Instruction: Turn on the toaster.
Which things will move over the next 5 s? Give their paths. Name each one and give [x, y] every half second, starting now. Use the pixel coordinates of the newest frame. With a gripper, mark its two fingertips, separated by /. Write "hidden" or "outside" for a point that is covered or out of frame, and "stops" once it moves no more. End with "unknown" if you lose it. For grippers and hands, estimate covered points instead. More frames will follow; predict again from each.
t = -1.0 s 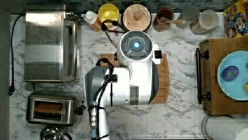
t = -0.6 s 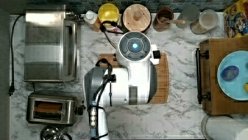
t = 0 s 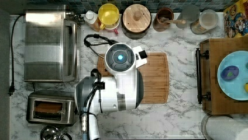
gripper: [123, 70]/[120, 68] [109, 90]/[105, 88] [98, 105]/[94, 104] [88, 111]/[84, 111] [86, 118]/[82, 119] [83, 115]/[79, 115] [83, 117]/[79, 117] [83, 116]/[79, 116] [85, 113]/[81, 112] [85, 112]/[82, 111] [86, 110]/[82, 110]

